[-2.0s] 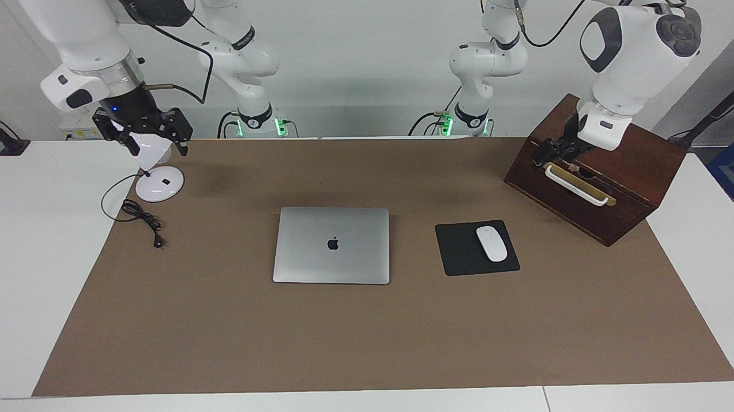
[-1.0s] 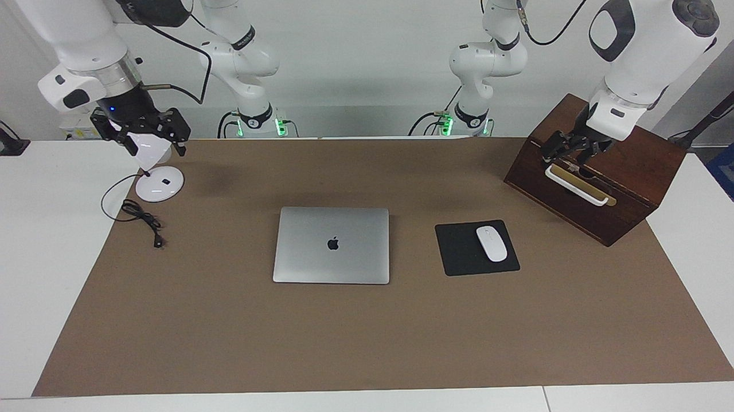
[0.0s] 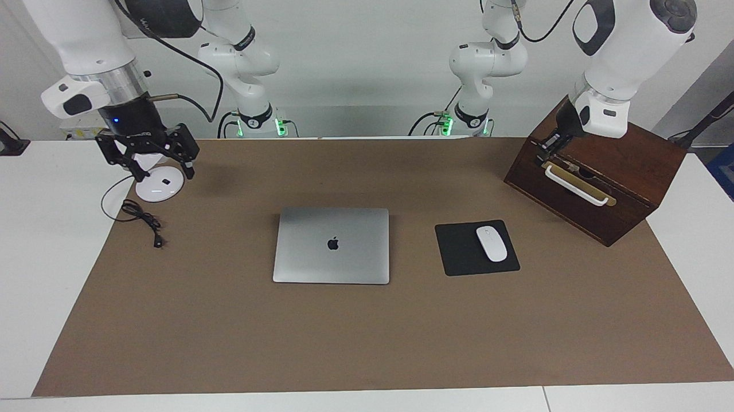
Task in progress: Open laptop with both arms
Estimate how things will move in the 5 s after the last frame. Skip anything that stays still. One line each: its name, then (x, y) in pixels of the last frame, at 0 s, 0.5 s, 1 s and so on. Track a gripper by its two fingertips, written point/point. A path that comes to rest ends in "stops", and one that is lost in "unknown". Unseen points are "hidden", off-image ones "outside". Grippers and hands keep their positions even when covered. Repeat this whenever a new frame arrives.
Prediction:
robot's left gripper: (534, 162)/(535, 160) (506, 166)/(506, 166) (490, 173)/(490, 173) (477, 174)/(477, 174) (461, 186)/(461, 186) (431, 197)/(430, 197) (411, 200)/(411, 200) (393, 209)/(393, 209) (387, 211)/(386, 211) (383, 215)/(382, 215) (381, 219)/(381, 219)
robot's right gripper: (150, 184)/(196, 181) (220, 220)/(258, 217) (268, 222)/(297, 219) (298, 210)/(321, 208) (324, 195)/(345, 195) (332, 188)/(347, 192) (325, 182)/(337, 189) (320, 184)/(331, 191) (310, 189)/(324, 194) (300, 194)/(312, 201) (297, 196)/(307, 203)

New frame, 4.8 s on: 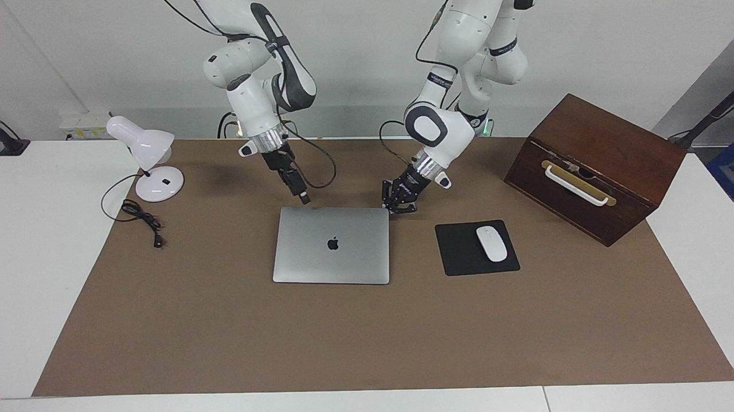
robot's right gripper: (297, 196)/(307, 203) (298, 198)/(308, 205) (299, 202)/(309, 210) (301, 203)/(311, 211) (303, 209)/(314, 217) (305, 212)/(316, 221) (307, 215)/(317, 224) (312, 217)/(323, 226) (316, 222)/(327, 232) (314, 229)/(326, 239) (307, 233)/(319, 245)

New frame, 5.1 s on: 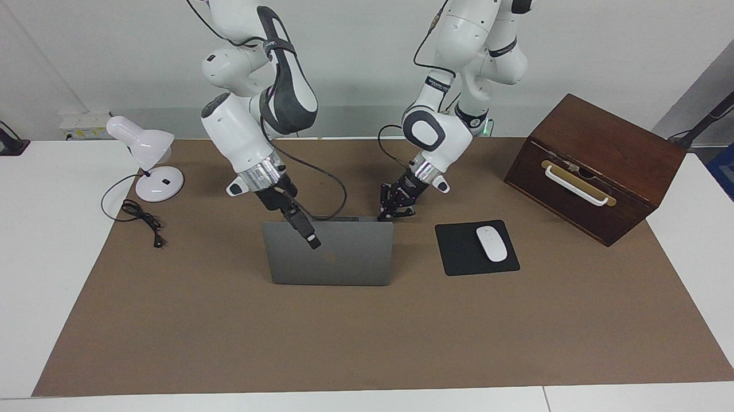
robot's left gripper: (380, 222)/(380, 222) (380, 222)/(380, 222) (380, 222)/(380, 222) (380, 222)/(380, 222) (380, 222)/(380, 222) (380, 222)/(380, 222) (380, 222)/(380, 222) (389, 229)/(388, 229) (413, 240)/(413, 240) (434, 251)/(434, 251) (457, 247)/(457, 247)
robot's right gripper: (305, 234)/(317, 246) (288, 243)/(302, 254) (276, 252)/(291, 262) (266, 260)/(281, 271) (269, 261)/(284, 271) (302, 246)/(318, 256) (314, 235)/(329, 247) (309, 229)/(325, 239) (292, 213)/(313, 220) (242, 183)/(269, 189) (192, 171)/(224, 172)

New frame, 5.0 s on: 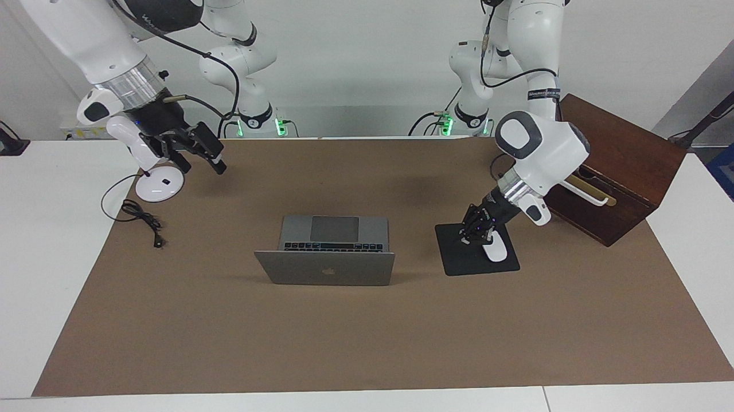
robot's left gripper: (458, 245)/(458, 245) (480, 219)/(480, 218) (510, 179)/(515, 176) (532, 142)/(541, 138) (532, 110)/(560, 100) (533, 116)/(561, 107) (542, 147)/(569, 136) (537, 163)/(565, 152) (534, 167)/(564, 157) (541, 163)/(572, 155) (545, 162)/(577, 154)
robot's right gripper: (189, 171)/(222, 172) (163, 167)/(203, 165) (150, 144)/(193, 144) (152, 148)/(194, 148) (148, 148)/(190, 148) (148, 148)/(190, 149) (146, 148)/(188, 149) (148, 151)/(189, 152) stops

